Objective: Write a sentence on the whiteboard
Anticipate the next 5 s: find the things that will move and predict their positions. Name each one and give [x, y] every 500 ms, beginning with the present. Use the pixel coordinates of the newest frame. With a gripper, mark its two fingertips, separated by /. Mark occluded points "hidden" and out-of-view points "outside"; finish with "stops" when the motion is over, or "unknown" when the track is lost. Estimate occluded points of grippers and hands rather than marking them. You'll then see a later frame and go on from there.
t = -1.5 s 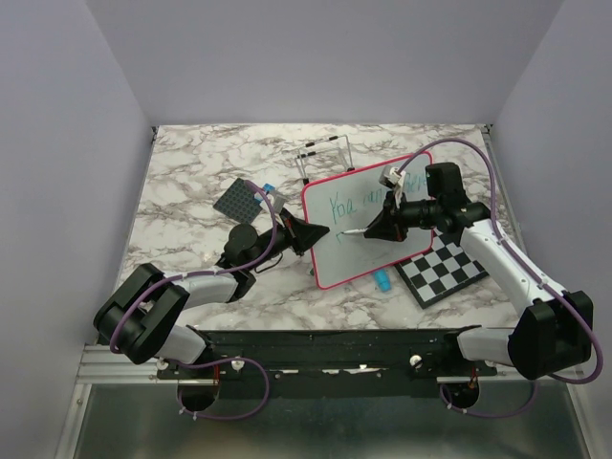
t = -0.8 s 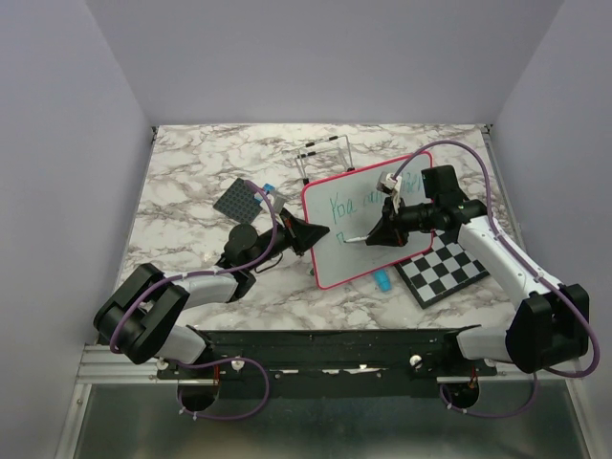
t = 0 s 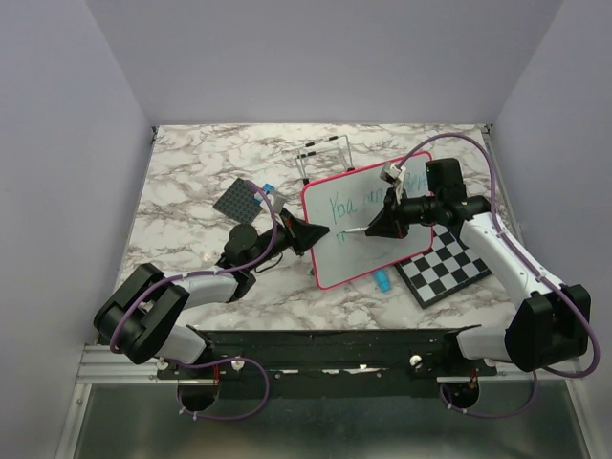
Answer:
white marker pen: [366, 229] [369, 228] [372, 232] [375, 230] [375, 226] [376, 222] [380, 228] [379, 232] [376, 225] [383, 223] [391, 222]
robot's right gripper: [368, 229]/[368, 228] [371, 229]/[371, 227] [374, 236]/[374, 234] [377, 230]/[378, 229] [376, 228]/[377, 227] [378, 222]/[379, 221] [381, 230]/[382, 229] [380, 233]/[380, 232] [376, 226]/[377, 225] [385, 219]/[386, 217] [394, 223]/[394, 222]

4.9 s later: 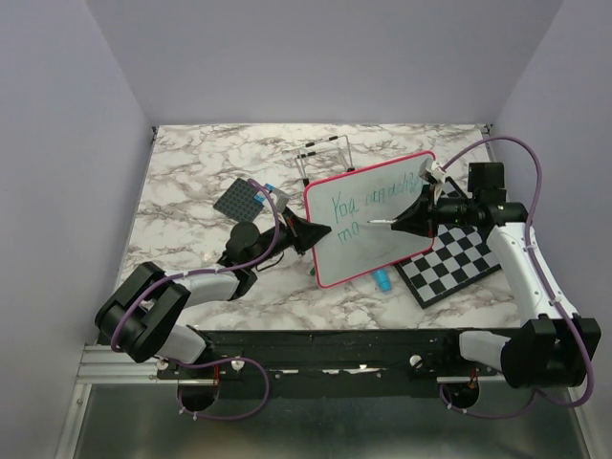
white marker pen: [391, 222] [391, 222] [390, 223] [387, 222] [384, 222] [383, 225] [384, 232] [384, 228] [387, 225] [391, 224] [395, 221]
robot's right gripper: [393, 223]/[394, 222] [393, 224]/[393, 223] [392, 225]/[392, 223] [387, 222]/[388, 221] [384, 223]/[384, 221] [384, 224]/[385, 223] [385, 234]/[386, 233] [385, 229]/[385, 228] [390, 221]/[391, 220] [390, 226]/[390, 225] [397, 223]/[397, 222]

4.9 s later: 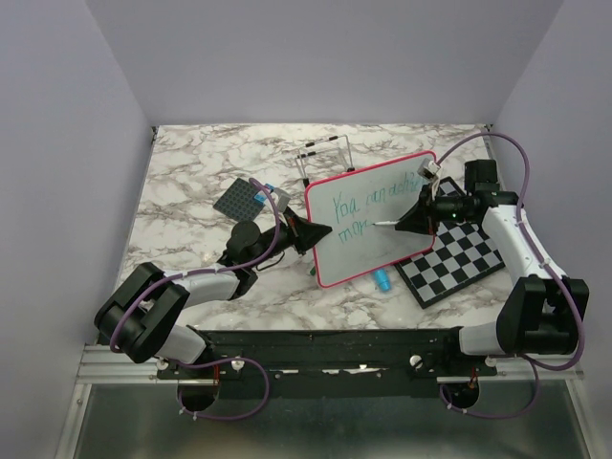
red-framed whiteboard: [370, 218] [370, 218] [370, 218] [370, 218] [371, 218] [372, 218] [374, 216] [372, 216] [365, 213] [345, 201] [317, 165]
white marker pen: [395, 223] [395, 216] [391, 227] [394, 229] [399, 221] [402, 216] [407, 211] [407, 212] stops
robot's left gripper: [331, 227]/[331, 227] [331, 227]/[331, 227] [331, 227]/[331, 227] [331, 227]/[331, 227] [331, 227]/[331, 227] [332, 226]/[332, 226] [334, 219]/[334, 219] [332, 217]/[332, 217] [327, 214]/[327, 214] [307, 202]/[307, 202] [281, 171]/[281, 171]
robot's right gripper: [397, 225]/[397, 223] [396, 218]/[396, 217] [391, 226]/[391, 225] [397, 229]/[398, 228] [401, 223]/[402, 222] [405, 212]/[405, 211] [410, 210]/[410, 209] [409, 215]/[409, 213] stops

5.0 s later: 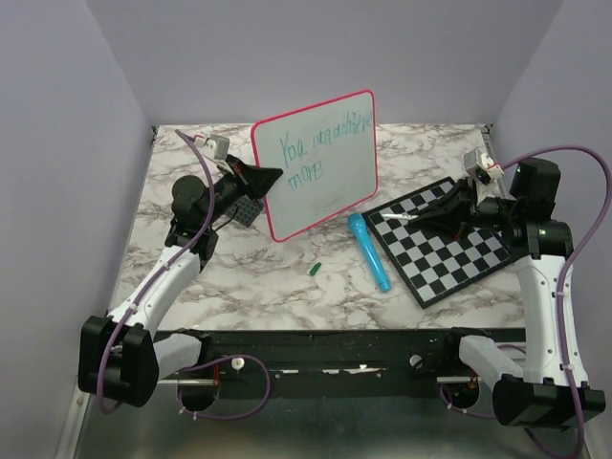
red-framed whiteboard: [317, 164] [310, 109] [322, 120] [324, 136] [326, 135] [328, 134] [324, 137] [317, 140] stops
robot's left gripper: [281, 170]/[281, 170] [269, 110]/[269, 110] [282, 112]/[282, 112] [284, 127]/[284, 127] [284, 130]/[284, 130] [285, 127]/[285, 127] [279, 134]/[280, 135] [271, 141]/[275, 143] [268, 141]/[274, 146] [266, 143]/[276, 150] [265, 142]/[277, 151]

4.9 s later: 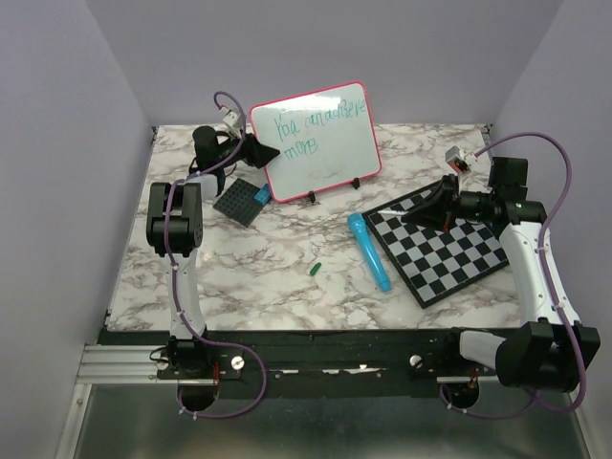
white marker pen: [402, 213] [402, 213] [402, 214] [402, 215] [402, 215] [402, 216] [402, 216] [402, 216] [401, 217] [399, 223] [391, 230]
robot's left gripper: [265, 142]/[277, 150] [256, 144]/[271, 154] [214, 140]/[237, 144] [242, 204]/[265, 205] [286, 247]/[309, 254] [299, 275]/[314, 282] [318, 262]/[324, 266] [317, 270]/[320, 272] [320, 271]/[320, 271] [329, 275]/[329, 275] [327, 279]/[327, 279]
robot's right gripper: [403, 215]/[403, 214] [403, 215]/[403, 214] [404, 216]/[404, 214] [404, 218]/[404, 217] [405, 218]/[405, 216] [403, 218]/[403, 217] [403, 218]/[403, 217] [402, 218]/[403, 217] [401, 219]/[402, 218] [401, 223]/[402, 222] [393, 232]/[393, 231]

